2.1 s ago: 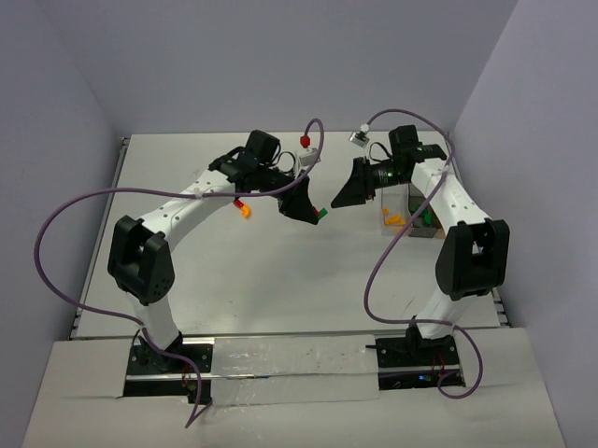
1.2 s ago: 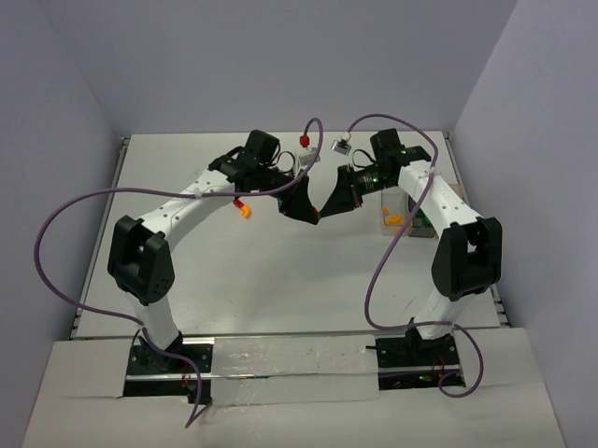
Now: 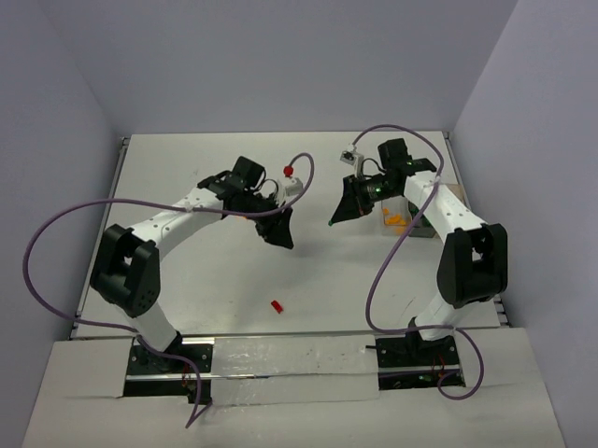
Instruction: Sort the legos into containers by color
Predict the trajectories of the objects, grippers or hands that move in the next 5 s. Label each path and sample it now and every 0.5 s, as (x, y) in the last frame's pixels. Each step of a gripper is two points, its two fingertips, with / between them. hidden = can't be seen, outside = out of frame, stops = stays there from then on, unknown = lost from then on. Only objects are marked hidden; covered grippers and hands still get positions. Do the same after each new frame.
green lego brick: (331, 223) hidden hidden hidden hidden hidden (421, 208) (421, 208) hidden hidden hidden
red lego brick: (277, 306) (268, 314) hidden (265, 312) (264, 309) hidden (312, 198) (311, 197) (326, 216) hidden hidden
robot's left gripper: (289, 239)/(294, 247) (276, 289)/(279, 309) (269, 300)/(274, 321) (266, 305)/(271, 318) (268, 304)/(269, 307) (299, 216)/(301, 218) (312, 203)/(314, 204) (311, 201)/(313, 202) (326, 219)/(328, 222) (321, 214)/(322, 217) (319, 217)/(321, 219)
robot's right gripper: (333, 219)/(335, 218) (382, 203)/(385, 203) (386, 203)/(389, 203) (388, 202)/(391, 202) (395, 196)/(398, 196) (426, 196)/(430, 196) (420, 201)/(436, 201) (350, 191)/(358, 192) (322, 204)/(325, 207) (323, 210)/(326, 213) (320, 214)/(322, 215)

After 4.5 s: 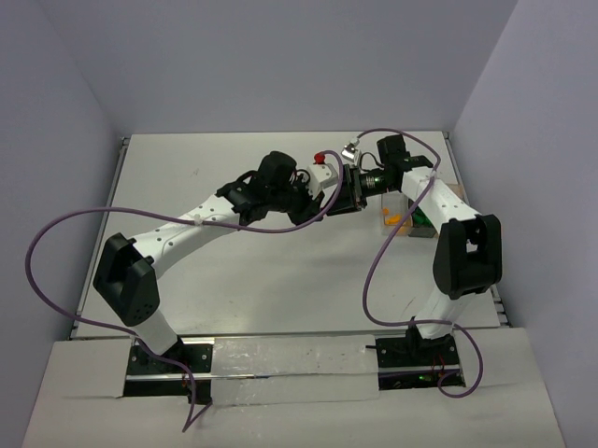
red lego brick: hidden hidden hidden (370, 204) (447, 186) (456, 199) (450, 206) stops
robot's left gripper: (321, 214)/(322, 217) (319, 217)/(321, 219) (312, 209)/(324, 229) (273, 192)/(294, 210) (269, 193)/(291, 209) (246, 186)/(270, 196) (233, 186)/(258, 192) (217, 191)/(239, 196) (222, 179)/(227, 201) (236, 192)/(235, 210) (241, 198)/(239, 212)
robot's right gripper: (323, 210)/(326, 213) (320, 214)/(322, 215) (319, 216)/(319, 216) (367, 197)/(368, 197) (461, 184)/(461, 184) (456, 198)/(457, 198) (446, 197)/(456, 198) (409, 182)/(428, 180) (398, 180)/(417, 179) (397, 182)/(416, 182) (395, 185)/(414, 185)

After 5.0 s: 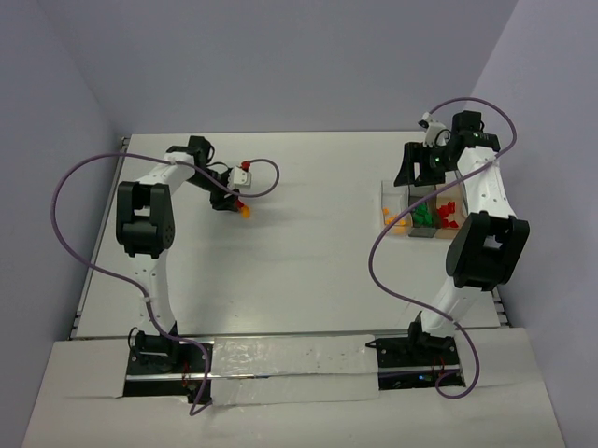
curved orange lego: (246, 210) (247, 208) (250, 211) (266, 203) (300, 216) (307, 218) (308, 219) (309, 219) (311, 219) (313, 224) (317, 226)
small orange lego: (246, 215) (250, 213) (254, 215) (270, 207) (305, 219) hidden hidden hidden hidden hidden (321, 239)
robot's left gripper: (240, 196)/(239, 211) (243, 205)/(241, 213) (242, 213)/(242, 216) (258, 206)/(259, 209) (292, 218)/(294, 222) (300, 221)/(302, 225) (302, 222)/(303, 226) (302, 221)/(303, 225) (303, 219)/(305, 223) (306, 226)/(308, 230) (307, 228)/(309, 232)
robot's right gripper: (395, 184)/(414, 184) (394, 185)/(412, 185) (390, 188)/(407, 188) (359, 200)/(374, 200) (320, 215)/(328, 219) (312, 221)/(317, 225) (312, 222)/(312, 223) (312, 223)/(312, 223) (314, 221)/(314, 221) (317, 227)/(317, 227) (318, 229)/(318, 229)

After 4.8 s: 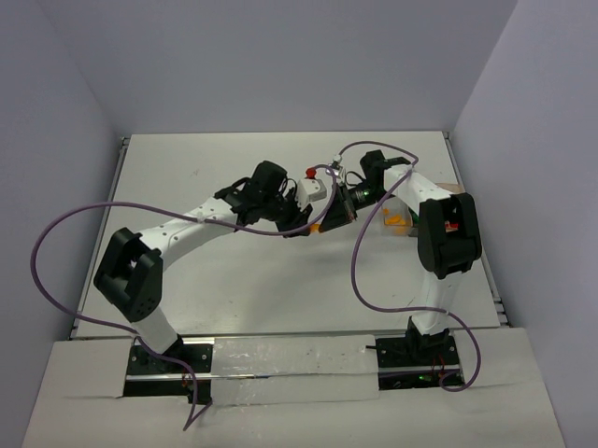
curved orange lego: (315, 228) (319, 223) (332, 212) (404, 189) (404, 204) (397, 217) hidden hidden hidden hidden (397, 217)
small orange lego: (317, 231) (328, 250) (335, 266) (335, 267) (335, 267) (335, 267) (335, 267) (334, 268) (335, 266) hidden hidden
robot's left gripper: (308, 229)/(310, 233) (297, 222)/(299, 226) (291, 226)/(293, 229) (301, 212)/(304, 215) (296, 198)/(299, 200) (297, 196)/(299, 198) (269, 181)/(272, 182) stops
robot's right gripper: (319, 230)/(319, 230) (316, 227)/(316, 227) (334, 216)/(334, 216) (416, 189)/(416, 189) (404, 200)/(404, 200) (390, 204)/(402, 203) (342, 262)/(351, 256) (328, 271)/(337, 262) (333, 265)/(336, 262) (361, 202)/(364, 201) (393, 193)/(396, 192)

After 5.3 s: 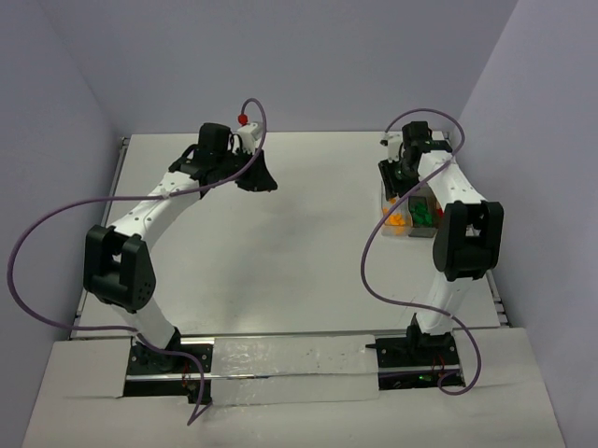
red lego brick: hidden (281, 190) (285, 192) (287, 188) hidden hidden hidden hidden hidden hidden (458, 202)
robot's left gripper: (274, 185)/(277, 186) (288, 187)/(290, 186) (293, 188)/(294, 185) (295, 184)/(296, 181) (303, 191)/(304, 187) (303, 192)/(304, 188) (292, 196)/(297, 174) (255, 175)/(271, 162) (261, 175)/(288, 180) (260, 177)/(286, 185) (257, 177)/(284, 185)
robot's right gripper: (388, 199)/(398, 196) (368, 185)/(382, 181) (309, 191)/(319, 187) (294, 196)/(309, 188) (283, 196)/(294, 181) (288, 196)/(295, 187) (291, 197)/(297, 190) (331, 199)/(338, 193) (431, 203)/(440, 200) (449, 205)/(459, 203) (445, 199)/(467, 195)

